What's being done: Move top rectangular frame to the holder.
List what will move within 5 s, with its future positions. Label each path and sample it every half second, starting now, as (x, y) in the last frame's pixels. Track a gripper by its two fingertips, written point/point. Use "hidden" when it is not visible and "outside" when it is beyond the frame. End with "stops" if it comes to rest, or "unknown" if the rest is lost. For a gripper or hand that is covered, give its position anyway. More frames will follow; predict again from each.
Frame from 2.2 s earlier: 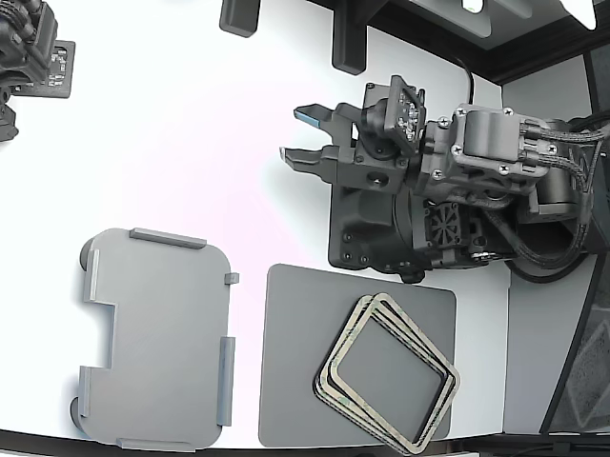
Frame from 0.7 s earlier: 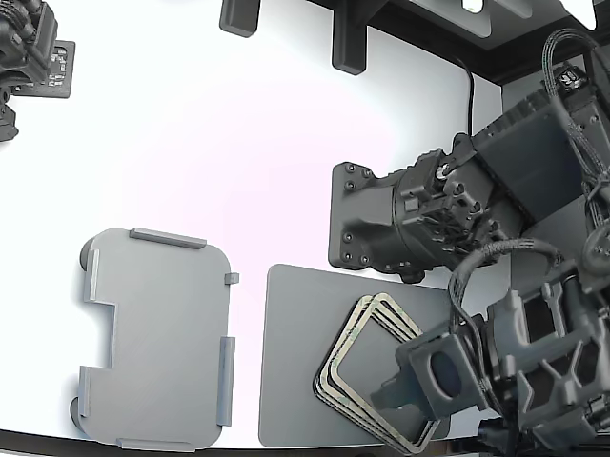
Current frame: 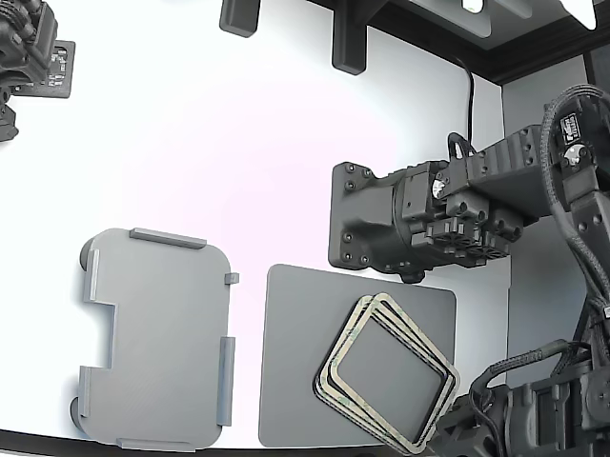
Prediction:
beige rectangular frame: (396, 373) (396, 373) (396, 373) (396, 373) (396, 373) (396, 373) (397, 372) (402, 368) (378, 401) (354, 434) (311, 452)
right gripper: (428, 451)/(419, 440) (414, 452)/(411, 443) (406, 453)/(404, 445) (396, 448)/(398, 442) (394, 446)/(397, 441) (393, 445)/(396, 440) (390, 440)/(394, 437) (391, 435)/(394, 435) (374, 443)/(375, 441) (357, 452)/(357, 447) (310, 435)/(311, 428)

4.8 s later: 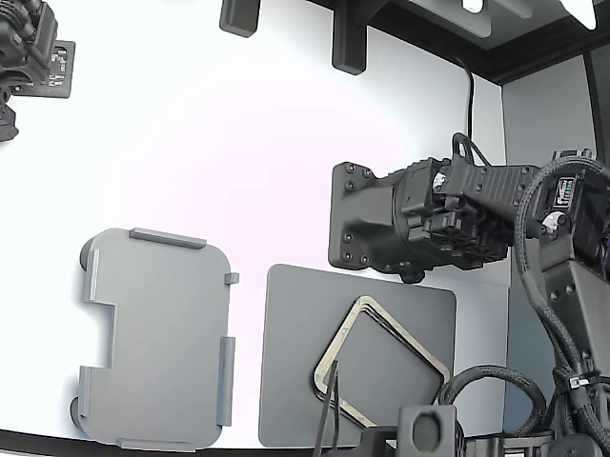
beige rectangular frame: (325, 451) (290, 453) (255, 439) (176, 361) (172, 350) (168, 340) (165, 336) (165, 337) stops
right gripper: (326, 455)/(326, 451) (287, 403)/(288, 393) (267, 344)/(264, 357) (228, 318)/(228, 324) (224, 312)/(225, 318) (221, 307)/(223, 312) (217, 304)/(219, 308) stops

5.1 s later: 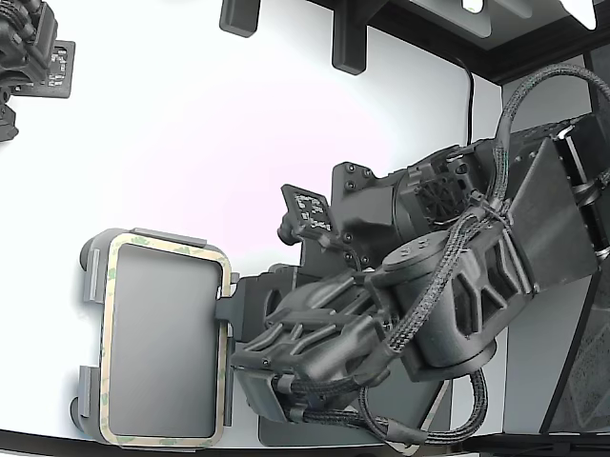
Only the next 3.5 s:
right gripper: (214, 308)/(216, 312) (214, 308)/(216, 312) (212, 307)/(215, 305) (211, 306)/(213, 297) (210, 280)/(210, 274) (248, 183)/(227, 207) (295, 98)/(283, 140) (290, 118)/(279, 160)

